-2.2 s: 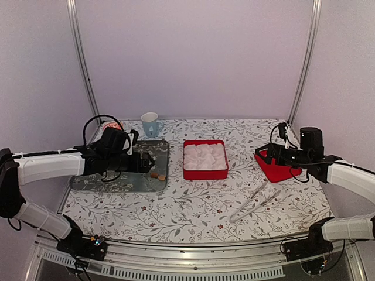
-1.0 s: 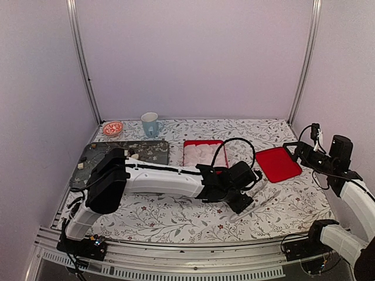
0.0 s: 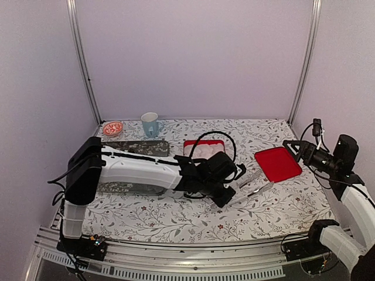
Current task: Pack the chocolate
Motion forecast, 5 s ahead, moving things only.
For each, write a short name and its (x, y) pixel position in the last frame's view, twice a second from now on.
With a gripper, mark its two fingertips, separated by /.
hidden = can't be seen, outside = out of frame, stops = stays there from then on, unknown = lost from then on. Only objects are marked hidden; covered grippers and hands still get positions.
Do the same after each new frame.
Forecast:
metal tongs with white handle: (244, 190) (237, 161) (231, 138) (229, 138) (226, 140) (226, 140) (223, 139) (222, 141) (221, 144) (220, 143) (219, 138)
robot's left gripper: (229, 194)/(229, 195) (217, 145)/(218, 146) (221, 152)/(221, 152) (221, 151)/(222, 151) (209, 149)/(214, 150) (199, 148)/(204, 159) (222, 165)/(228, 176) (226, 161)/(229, 166) (224, 163)/(226, 167) (223, 168)/(226, 173) (214, 158)/(220, 166)
robot's right gripper: (284, 142)/(292, 144) (261, 154)/(258, 147) (234, 152)/(231, 143) (225, 148)/(224, 147) (221, 153)/(221, 152) (223, 151)/(222, 149) (215, 154)/(214, 152) (212, 156)/(211, 154) (223, 144)/(221, 134) (218, 146)/(217, 144) (219, 136)/(219, 134)

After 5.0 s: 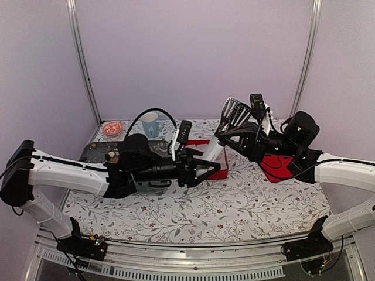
metal tongs with white handle: (219, 138) (219, 140) (220, 140) (220, 139) (221, 140) (222, 141) (221, 142) (209, 135) (168, 140) (132, 156) (125, 165)
robot's left gripper: (214, 158)/(220, 166) (216, 159)/(220, 163) (216, 157)/(222, 164) (214, 155)/(220, 161) (216, 158)/(219, 161) (217, 157)/(222, 162) (219, 159)/(222, 162) (208, 151)/(211, 154) (160, 155)/(167, 158) (120, 167)/(128, 166) (121, 178)/(129, 178)
robot's right gripper: (219, 136)/(219, 134) (219, 135)/(218, 134) (220, 133)/(220, 132) (222, 130)/(221, 130) (221, 131)/(221, 131) (223, 132)/(223, 132) (223, 135)/(221, 134) (242, 123)/(237, 120) (247, 131)/(251, 129) (245, 142)/(251, 138) (245, 147)/(251, 144)

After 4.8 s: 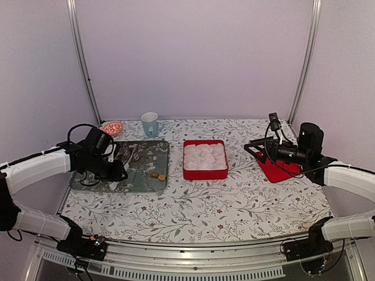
metal tongs with white handle: (124, 164) (127, 167) (126, 167) (129, 165) (138, 150) (149, 136) (191, 146) (201, 154) (202, 153) (202, 152) (195, 146)
round white chocolate: (135, 156) (135, 156) (133, 156) (135, 155) (146, 138) (160, 122) (206, 136) (215, 146) (214, 146) (215, 145) (216, 150)
robot's left gripper: (119, 177)/(127, 177) (123, 180)/(130, 180) (123, 182)/(130, 181) (126, 177)/(133, 176) (124, 169)/(130, 169) (143, 148)/(149, 148) (184, 156)/(189, 158) (195, 164)/(200, 165) (193, 162)/(199, 164) (195, 159)/(200, 161) (193, 159)/(201, 161)
robot's right gripper: (245, 147)/(251, 143) (245, 147)/(251, 144) (245, 147)/(252, 144) (247, 146)/(253, 142) (247, 146)/(253, 142) (249, 145)/(255, 142) (255, 146)/(262, 144) stops

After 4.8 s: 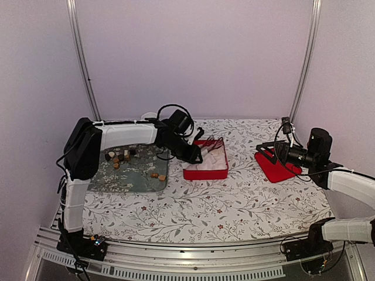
metal tongs with white handle: (202, 152) (187, 139) (137, 139) (92, 150) (79, 167) (80, 173) (80, 173) (80, 172) (85, 168) (89, 164) (96, 154)
square white chocolate: hidden (80, 166) (80, 166) (80, 166) (80, 166) hidden hidden (81, 163) (87, 160) (92, 156) (100, 145)
robot's left gripper: (194, 159)/(201, 161) (184, 157)/(191, 158) (140, 148)/(148, 148) (88, 165)/(95, 159) (78, 178)/(83, 171) (81, 183)/(86, 176) (81, 183)/(86, 176) (82, 182)/(87, 176) (88, 178)/(93, 173) (91, 175)/(95, 171) (92, 167)/(97, 163)
robot's right gripper: (257, 147)/(263, 145) (257, 147)/(263, 145) (255, 149)/(261, 148) (251, 152)/(256, 152) stops

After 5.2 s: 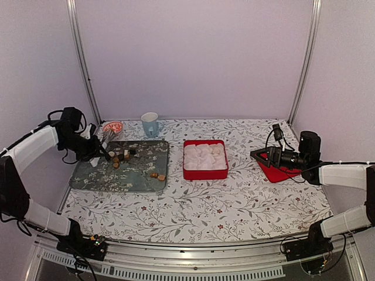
metal tongs with white handle: (103, 145) (150, 134) (193, 148) (200, 158) (200, 160) (200, 159) (179, 144) (138, 141) (110, 149) (112, 156) (114, 156)
square white chocolate: (109, 134) (163, 120) (209, 140) (217, 152) (217, 154) (218, 158) stops
robot's left gripper: (102, 157)/(107, 155) (145, 145)/(150, 145) (184, 158)/(188, 160) (191, 166)/(195, 168) (190, 167)/(194, 169) (190, 166)/(195, 169) (175, 154)/(179, 157) (123, 153)/(128, 153) (109, 161)/(114, 159) (112, 165)/(118, 163) (114, 165)/(119, 164)
robot's right gripper: (251, 153)/(257, 154) (254, 151)/(260, 151) (257, 151)/(264, 150) (257, 151)/(265, 150) (257, 151)/(265, 150) (257, 151)/(265, 151) (257, 151)/(265, 151) (256, 153)/(263, 153) stops

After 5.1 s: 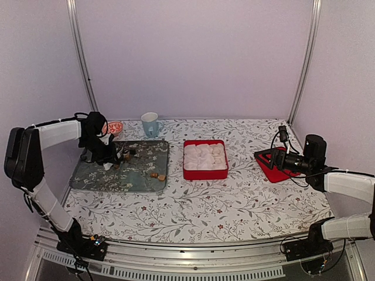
metal tongs with white handle: (114, 156) (114, 155) (113, 154) (113, 153) (127, 138) (178, 139) (203, 159) (205, 165) (204, 169) (198, 163) (183, 148)
small white chocolate: (125, 152) (123, 150) (122, 148) (121, 147) (138, 126) (195, 126) (220, 149) (223, 156) (221, 162) (220, 164) (219, 166)
robot's left gripper: (114, 165)/(119, 164) (113, 164)/(118, 163) (113, 166)/(119, 164) (112, 164)/(117, 163) (116, 150)/(121, 149) (168, 148)/(172, 149) (197, 171)/(201, 172) (197, 176)/(201, 178) (196, 178)/(200, 180) (195, 176)/(199, 178) (180, 162)/(185, 164)

